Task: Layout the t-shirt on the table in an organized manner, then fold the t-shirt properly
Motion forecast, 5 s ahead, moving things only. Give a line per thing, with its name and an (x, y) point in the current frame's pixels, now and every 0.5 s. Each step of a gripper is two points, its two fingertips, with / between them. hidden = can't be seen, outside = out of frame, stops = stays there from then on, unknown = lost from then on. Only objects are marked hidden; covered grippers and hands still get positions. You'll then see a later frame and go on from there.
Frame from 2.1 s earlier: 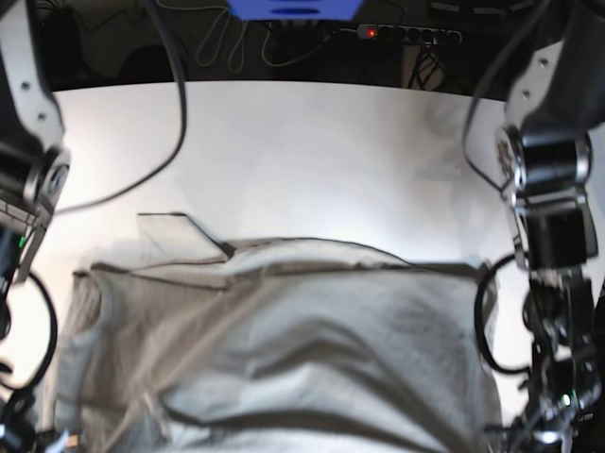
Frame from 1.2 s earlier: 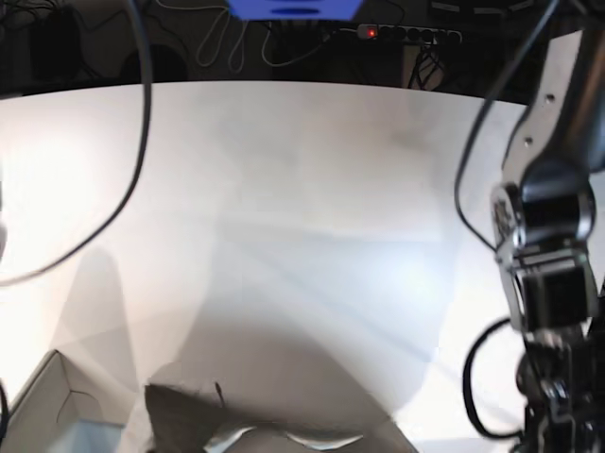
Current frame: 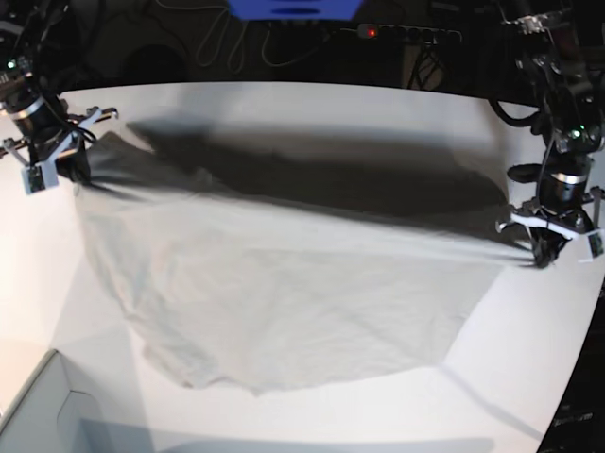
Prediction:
grey t-shirt: (279, 276) (287, 263) (296, 250) (299, 232) (299, 221) (299, 221) (299, 221) (299, 221) (299, 221) (299, 222) (299, 231)
robot's left gripper: (543, 260)/(541, 261) (536, 221)/(535, 221) (514, 146)/(513, 146) (525, 110)/(524, 111) (543, 111)/(521, 123) (560, 208)/(537, 222) (515, 238)/(497, 255) (494, 281)/(474, 295) (522, 331)/(502, 347) (507, 260)/(482, 272) (490, 249)/(469, 262)
robot's right gripper: (85, 181)/(83, 182) (86, 149)/(84, 150) (79, 144)/(78, 144) (88, 138)/(87, 139) (89, 134)/(62, 145) (98, 222)/(76, 229) (154, 267)/(153, 267) (151, 295)/(150, 295) (124, 333)/(123, 333) (133, 254)/(131, 255) (153, 251)/(152, 251)

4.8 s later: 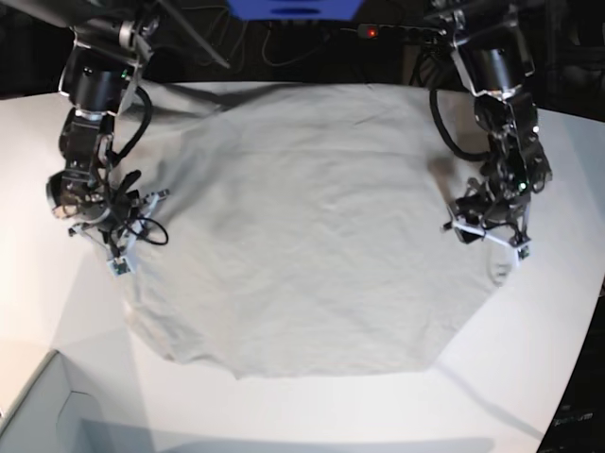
grey t-shirt: (299, 223) (299, 244) (299, 244) (299, 244) (299, 244) (299, 244) (299, 244) (299, 244) (300, 244) (301, 244) (306, 241)
robot's left gripper: (485, 220)/(462, 231) (490, 280)/(470, 294) (492, 331)/(469, 343) (559, 216)/(533, 235) (549, 125)/(522, 142) (531, 128)/(505, 143) (518, 131)/(517, 132) (519, 131)/(517, 132) (519, 131)/(518, 132) (519, 132)/(518, 133) (532, 133)/(531, 134)
robot's right gripper: (144, 230)/(143, 230) (160, 270)/(159, 270) (122, 312)/(120, 312) (73, 232)/(72, 232) (81, 152)/(79, 152) (84, 120)/(82, 121) (115, 106)/(87, 114) (137, 112)/(105, 116) (139, 119)/(110, 121) (124, 121)/(122, 121) (86, 139)/(85, 139)

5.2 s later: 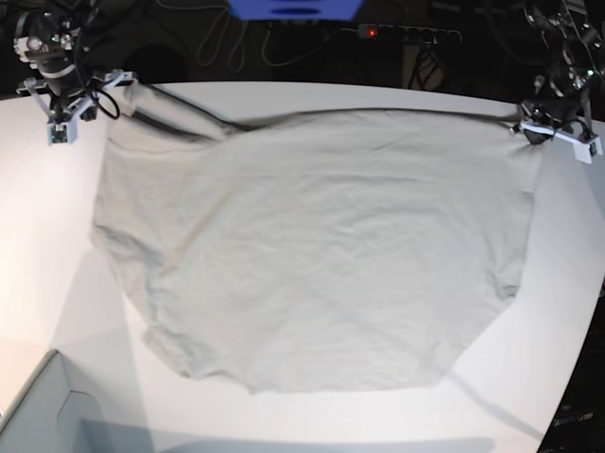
grey t-shirt: (308, 240) (308, 240) (308, 240) (307, 240) (308, 246) (311, 258) (315, 271) (317, 278) (317, 282) (317, 285) (317, 287)
robot's left gripper: (535, 138)/(534, 138) (535, 138)/(534, 139) (535, 138)/(534, 139) (535, 139)/(534, 139) (547, 159)/(546, 159) (554, 180)/(553, 180) (558, 242)/(557, 243) (559, 247)/(558, 248) (541, 269)/(540, 269) (551, 275)/(550, 276) (549, 292)/(546, 295)
robot's right gripper: (92, 115)/(91, 115) (137, 99)/(107, 101) (151, 101)/(121, 103) (141, 95)/(138, 96) (119, 111)/(117, 112) (118, 159)/(115, 159) (132, 228)/(130, 228) (143, 269)/(140, 269) (154, 280)/(152, 280) (161, 287)/(159, 287) (156, 292)/(154, 292)

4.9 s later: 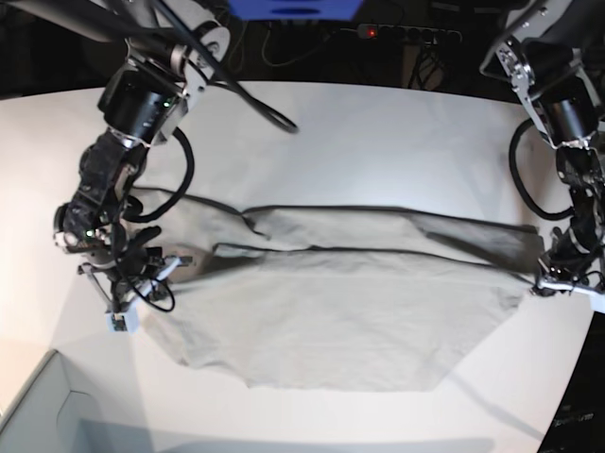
grey t-shirt: (317, 287) (317, 288) (317, 288) (317, 288) (317, 288) (312, 284) (310, 288) (317, 309) (309, 326) (298, 366) (306, 361)
robot's left gripper: (546, 288)/(545, 289) (561, 285)/(545, 299) (557, 223)/(541, 238) (540, 234)/(524, 246) (531, 238)/(530, 239) (532, 237)/(531, 238) (552, 246)/(551, 247) (562, 264)/(561, 264) (563, 279)/(562, 280) (538, 419)/(537, 420) outside
robot's right gripper: (161, 292)/(159, 292) (151, 283)/(125, 286) (120, 201)/(92, 204) (112, 179)/(84, 181) (140, 201)/(113, 202) (128, 200)/(127, 200) (89, 224)/(88, 224) (91, 254)/(90, 255) (81, 291)/(79, 291) (59, 407)/(58, 407) outside

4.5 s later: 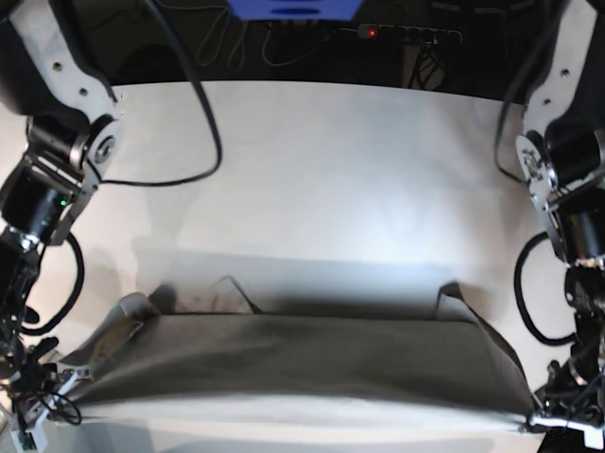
grey t-shirt: (298, 366) (306, 361) (315, 356) (323, 325) (290, 365) (265, 428) (279, 422) (284, 329) (296, 277) (299, 238) (302, 216)
robot's left gripper: (538, 419)/(537, 420) outside (555, 398)/(554, 399) (571, 316)/(570, 317) (561, 408)/(560, 409) outside outside (516, 325)/(515, 325) (532, 220)/(531, 221) (546, 184)/(546, 185) (547, 151)/(546, 152)
robot's right gripper: (59, 407)/(58, 407) outside (76, 402)/(74, 402) (79, 322)/(78, 323) (50, 424)/(48, 425) outside outside (72, 281)/(70, 282) (99, 184)/(97, 184) (87, 130)/(86, 130) (90, 107)/(89, 107)

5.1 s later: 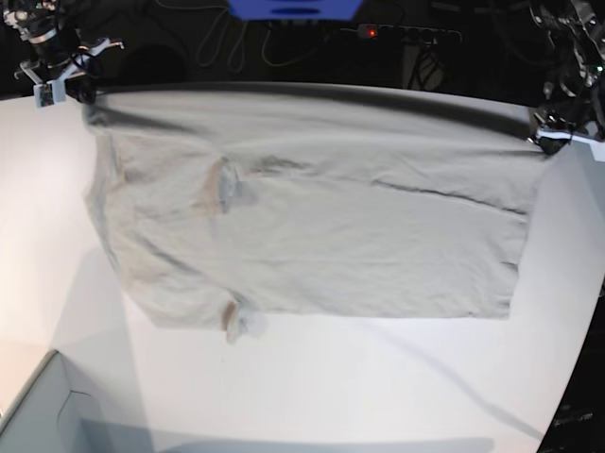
grey t-shirt: (302, 212) (303, 209) (304, 205) (304, 205) (304, 205) (304, 205) (304, 205) (304, 205) (304, 205) (304, 202) (303, 197)
robot's left gripper: (550, 149)/(549, 149) (552, 136)/(537, 148) (597, 189)/(571, 211) (572, 277)/(543, 303) (532, 288)/(498, 306) (512, 269)/(507, 272) (510, 270)/(508, 271) (510, 270)/(509, 270) (509, 270)/(508, 270) (509, 281)/(508, 282) (516, 266)/(515, 266)
robot's right gripper: (90, 101)/(89, 101) (97, 97)/(76, 101) (63, 192)/(35, 195) (83, 239)/(56, 244) (101, 261)/(75, 265) (116, 272)/(91, 275) (144, 281)/(121, 286) (127, 282)/(104, 283) (132, 267)/(109, 267) (103, 299)/(102, 299) (98, 253)/(97, 253)

